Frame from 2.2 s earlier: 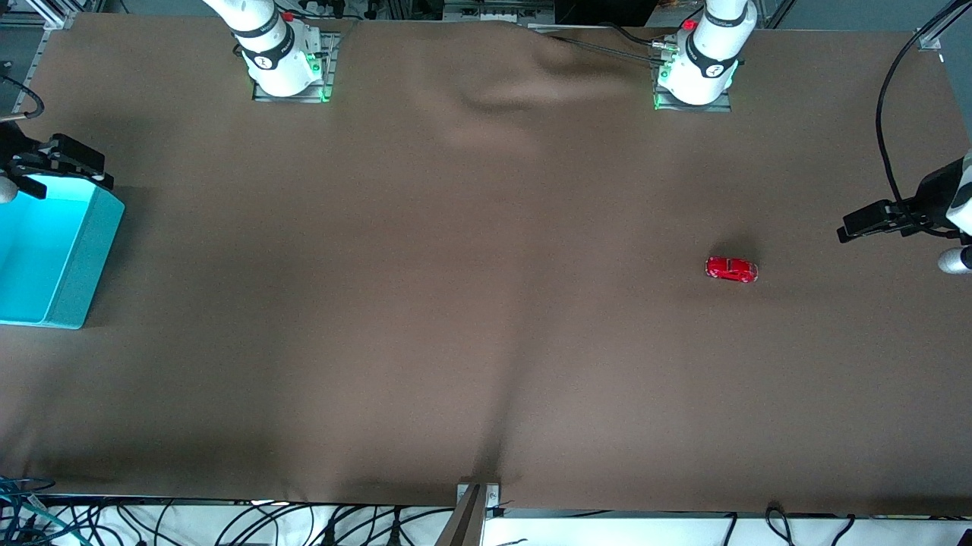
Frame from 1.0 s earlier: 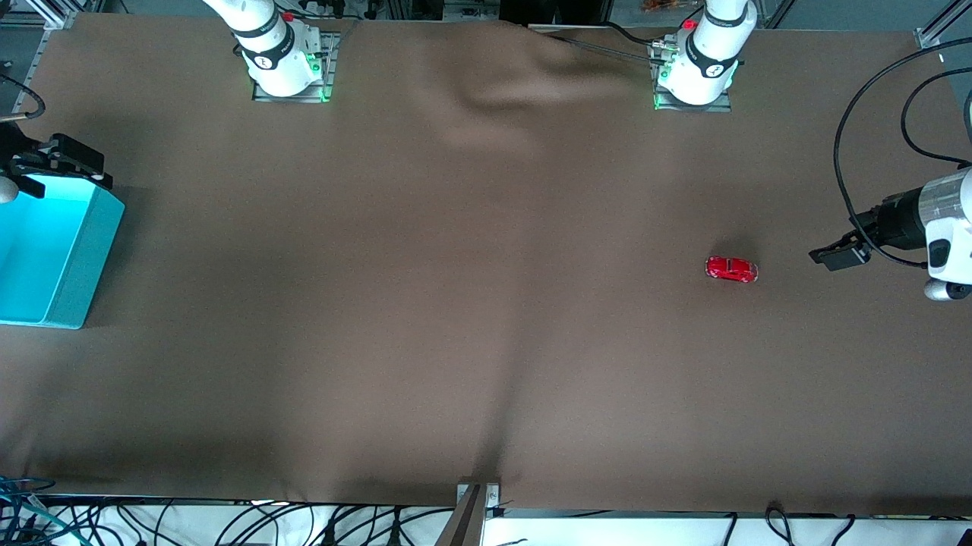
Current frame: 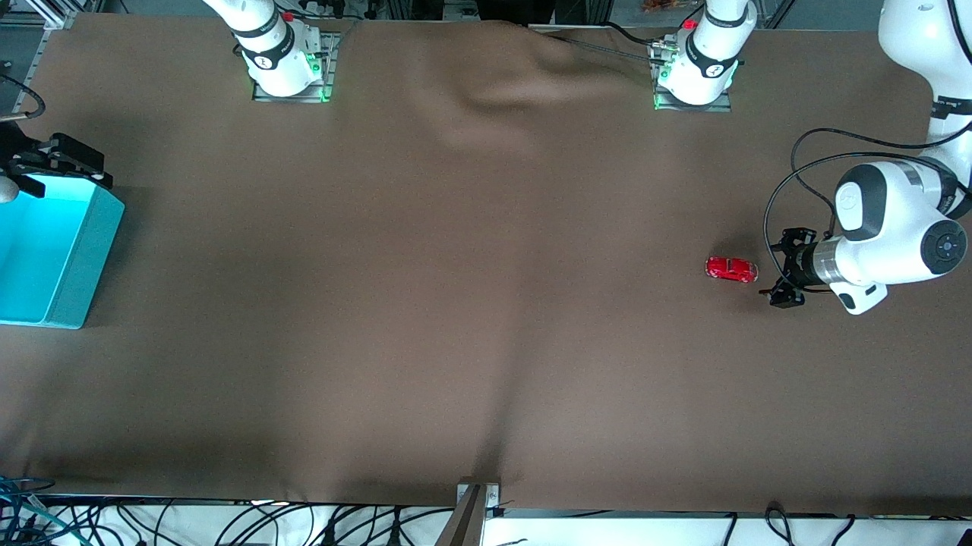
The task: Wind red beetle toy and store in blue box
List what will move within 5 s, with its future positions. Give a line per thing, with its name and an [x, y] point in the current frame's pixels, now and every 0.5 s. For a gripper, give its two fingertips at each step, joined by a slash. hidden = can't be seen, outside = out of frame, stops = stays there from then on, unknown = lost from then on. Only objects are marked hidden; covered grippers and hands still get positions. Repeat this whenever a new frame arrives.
red beetle toy car: [732, 270] [732, 270] [732, 270] [732, 271] [723, 275] [683, 280] [658, 284] [659, 286] [667, 287] [680, 288] [695, 289]
robot's left gripper: [762, 292]/[769, 252] [747, 291]/[747, 252] [742, 293]/[740, 255] [735, 290]/[734, 257] [731, 285]/[731, 266] [676, 296]/[677, 276] [653, 295]/[652, 276] [656, 296]/[655, 277] [668, 298]/[667, 279] [678, 299]/[677, 280] [701, 301]/[700, 282]

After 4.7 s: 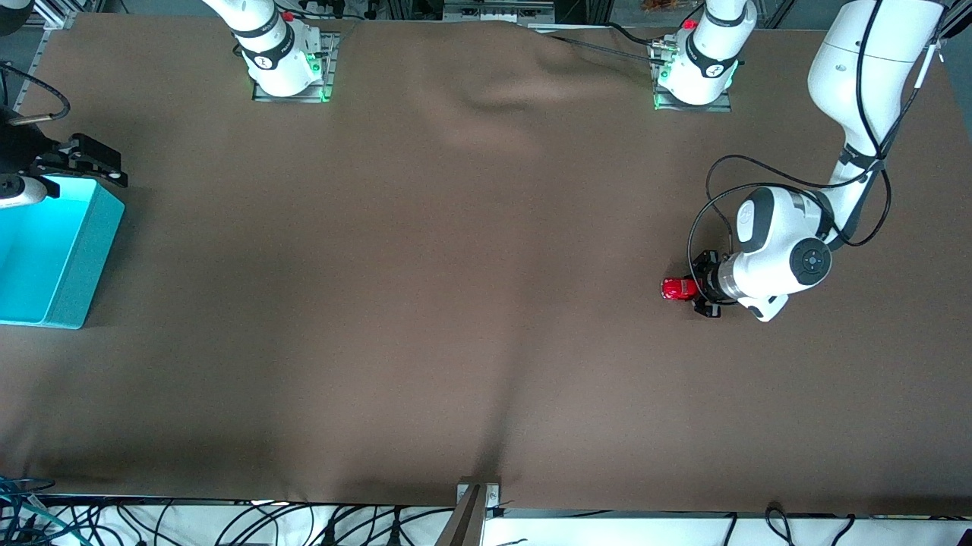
red beetle toy car: [687, 288] [702, 290] [707, 290] [709, 290] [709, 290] [709, 290] [708, 290] [701, 289] [634, 284] [488, 274] [354, 267]
robot's left gripper: [688, 300]/[687, 281] [703, 301]/[702, 282] [710, 302]/[709, 283] [711, 301]/[711, 282] [711, 301]/[711, 282] [711, 301]/[711, 282] [711, 301]/[711, 282] [712, 303]/[711, 280] [713, 308]/[711, 277] [715, 313]/[715, 282] [736, 332]/[742, 293]

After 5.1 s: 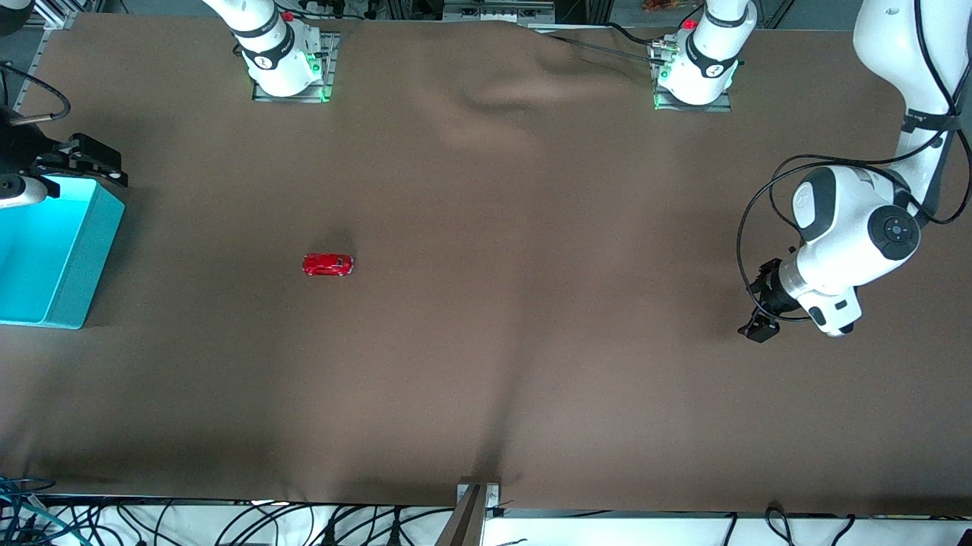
red beetle toy car: [328, 265] [261, 262] [245, 262] stops
robot's left gripper: [741, 332]/[749, 293] [770, 310]/[800, 278] [812, 294]/[856, 274] [837, 286]/[888, 270] [841, 279]/[894, 267] stops
robot's right gripper: [61, 192]/[122, 182] [67, 193]/[129, 183] [62, 193]/[123, 184] [59, 195]/[119, 190] [85, 201]/[136, 214] [122, 205]/[160, 233] [179, 210]/[206, 245] [202, 219]/[220, 256] [216, 240]/[227, 277] [227, 250]/[236, 286] [230, 250]/[236, 287]

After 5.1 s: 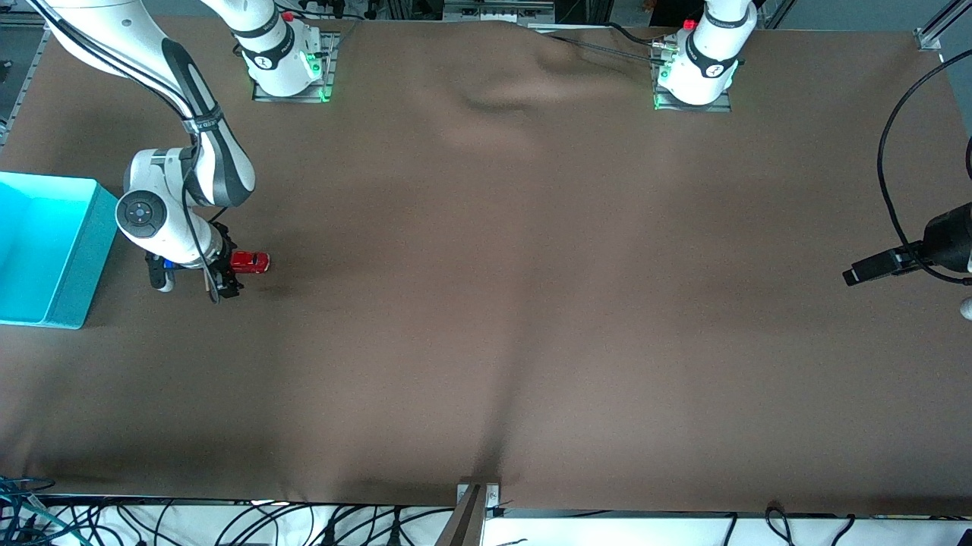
red beetle toy car: [245, 262] [245, 262] [245, 262] [245, 264] [245, 267] [242, 268] [233, 263] [213, 255] [176, 250] [133, 245] [87, 237]
robot's right gripper: [230, 250]/[237, 287] [235, 248]/[241, 285] [238, 247]/[244, 284] [242, 256]/[244, 277] [241, 258]/[243, 276] [237, 260]/[239, 279] [224, 255]/[230, 273] [202, 247]/[214, 263] [169, 246]/[186, 259] [119, 241]/[140, 249] [78, 235]/[102, 239]

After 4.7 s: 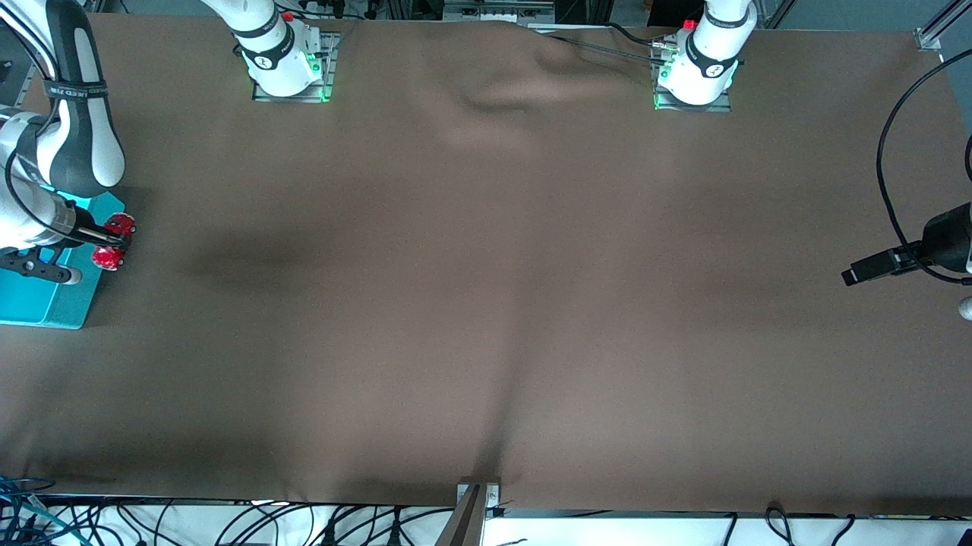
red beetle toy car: [114, 243] [68, 234] [48, 231] [34, 231] [27, 231] [37, 238] [45, 241] [50, 242] stops
robot's right gripper: [102, 238]/[124, 245] [57, 231]/[82, 235] [29, 228]/[54, 232] [22, 231]/[46, 234] [15, 229]/[37, 233] [29, 236]/[49, 239] [36, 241]/[56, 243] [32, 242]/[58, 245] [28, 244]/[54, 247] [8, 240]/[47, 244] outside/[42, 241]

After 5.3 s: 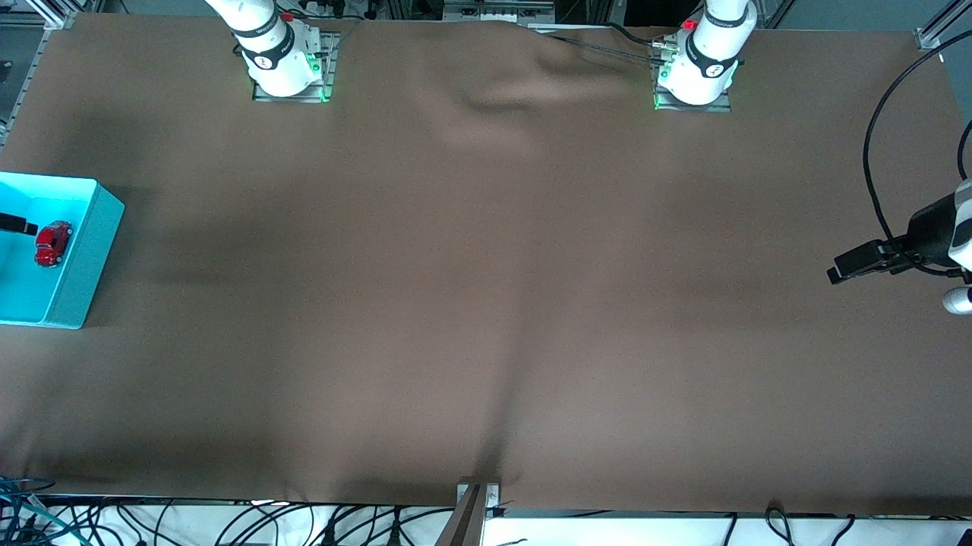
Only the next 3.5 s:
robot's left gripper: [832, 277]/[886, 268] [834, 277]/[888, 266] [813, 279]/[867, 270] [809, 286]/[863, 277] [808, 285]/[863, 277] [816, 285]/[871, 277] stops
robot's right gripper: outside/[35, 229] outside/[23, 198] outside/[22, 161] outside/[26, 130] [29, 134]/[86, 131] [81, 173]/[140, 166] [102, 208]/[159, 201] [104, 207]/[161, 200]

